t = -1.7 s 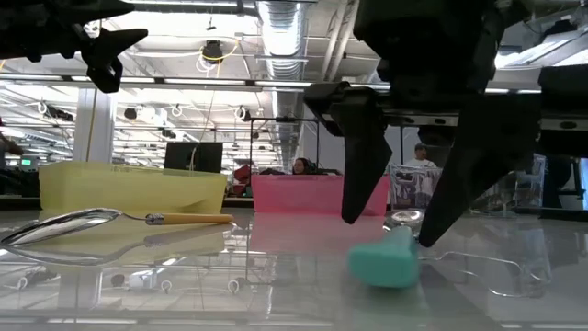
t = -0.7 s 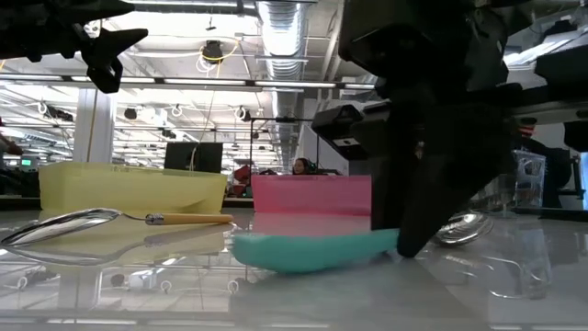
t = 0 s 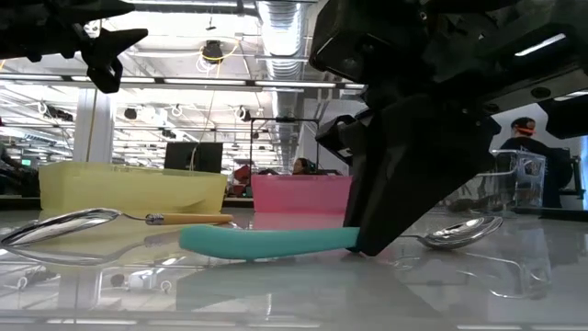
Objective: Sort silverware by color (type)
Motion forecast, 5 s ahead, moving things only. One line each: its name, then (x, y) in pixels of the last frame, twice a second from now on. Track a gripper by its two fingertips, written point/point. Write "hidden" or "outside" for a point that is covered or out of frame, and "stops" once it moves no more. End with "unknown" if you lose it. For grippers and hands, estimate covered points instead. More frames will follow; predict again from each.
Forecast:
teal-handled spoon: (338, 239) (336, 216) (334, 193) (329, 175) (312, 177) (299, 163) (288, 140) (295, 120) (303, 100) (314, 94) (321, 111)
robot's left gripper: (146, 31)/(136, 11) (146, 32)/(136, 11) (147, 32)/(136, 11) (148, 33)/(138, 13) (148, 34)/(138, 14) (148, 34)/(138, 14) (148, 34)/(138, 14) (148, 34)/(138, 14) (148, 34)/(138, 15) (149, 35)/(140, 17) (151, 39)/(143, 22)
robot's right gripper: (357, 249)/(347, 247) (344, 240)/(336, 238) (345, 191)/(337, 192) (340, 182)/(334, 182) (311, 183)/(309, 182) (302, 184)/(301, 183) (278, 138)/(279, 138) (278, 80)/(280, 82) (285, 81)/(286, 83) (306, 98)/(308, 100) (317, 100)/(318, 102)

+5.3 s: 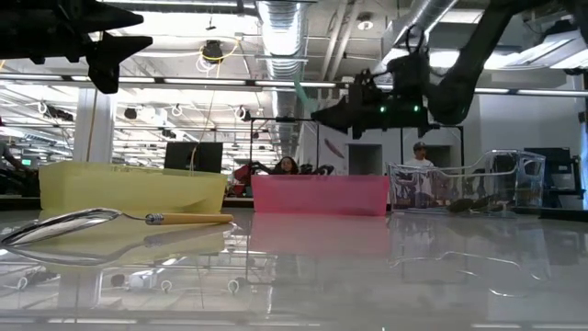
teal-handled spoon: (316, 120) (319, 158) hidden hidden hidden hidden hidden hidden hidden hidden hidden
robot's left gripper: (151, 40)/(144, 22) (151, 40)/(144, 22) (151, 40)/(144, 23) (151, 41)/(144, 23) (152, 56)/(145, 39) stops
robot's right gripper: (310, 114)/(311, 116) (314, 155)/(316, 157) (309, 176)/(313, 177) (311, 177)/(316, 177) (300, 115)/(308, 118) (255, 48)/(256, 60) (134, 66)/(142, 78) (88, 81)/(89, 85) (99, 98)/(96, 101) (110, 127)/(105, 126) (98, 172)/(92, 166)

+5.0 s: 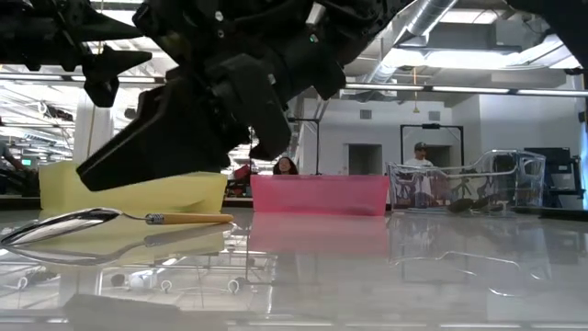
yellow-handled spoon: (118, 222) (118, 222) (123, 222) (135, 221) (137, 220) (142, 214) (141, 188) (141, 163) (182, 126) (206, 150) (243, 111)
robot's right gripper: (98, 172)/(92, 166) (118, 196)/(112, 190) (137, 247)/(131, 241) (140, 247)/(140, 246) (130, 239)/(131, 239) (128, 225)/(129, 225) (119, 208)/(121, 209) (117, 158)/(119, 160) (158, 126)/(160, 127) (183, 152)/(183, 152) (227, 110)/(227, 111)

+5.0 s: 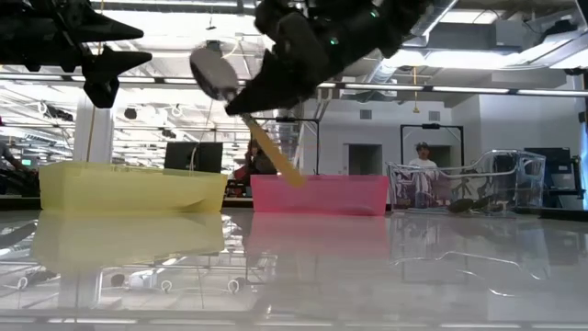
yellow-handled spoon: (243, 111) (225, 81) (227, 42) (229, 27) (209, 22) (204, 19) (199, 16) (198, 18) (203, 28) (198, 41) (190, 56)
robot's left gripper: (151, 56)/(144, 37) (151, 56)/(144, 38) (151, 56)/(144, 38) (151, 56)/(144, 38) (151, 58)/(144, 40) (151, 60)/(144, 43) (150, 61)/(144, 43) (151, 62)/(144, 45) (151, 62)/(144, 45) (151, 66)/(145, 49) (151, 70)/(145, 54)
robot's right gripper: (227, 110)/(227, 111) (213, 73)/(214, 74) (217, 33)/(218, 34) (224, 9)/(224, 10) outside (199, 7)/(199, 8) outside (194, 6)/(194, 7) (206, 18)/(206, 19) (181, 35)/(182, 35) (182, 37)/(183, 38)

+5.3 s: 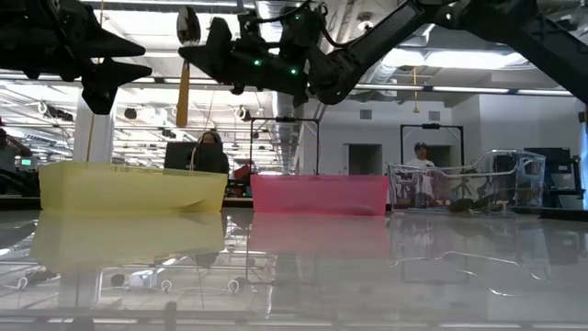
yellow-handled spoon: (186, 65) (181, 81) (182, 86) (181, 88) (180, 87) (179, 86) (175, 82) (175, 93) (176, 96) (177, 94) (178, 90)
robot's right gripper: (181, 46)/(181, 46) (177, 61)/(178, 62) (177, 70)/(177, 71) (176, 71)/(177, 71) (173, 68)/(173, 69) (173, 68)/(174, 68) (170, 66)/(170, 66) (167, 75)/(168, 75) stops

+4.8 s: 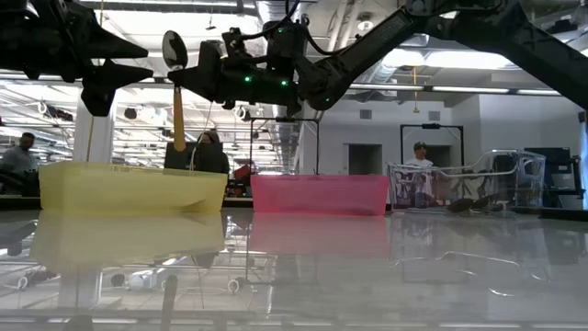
yellow-handled spoon: (177, 89) (178, 90) (179, 93) (180, 94) (180, 93) (180, 91) (180, 90) (179, 84) (178, 71) (171, 68) (163, 84)
robot's right gripper: (170, 72)/(170, 73) (171, 73)/(171, 74) (172, 86)/(172, 86) (173, 79)/(173, 79) (173, 77)/(173, 78) (172, 73)/(173, 74) (172, 73)/(173, 74) (172, 67)/(172, 68) (174, 55)/(174, 56) (168, 43)/(169, 44) (150, 75)/(150, 75)

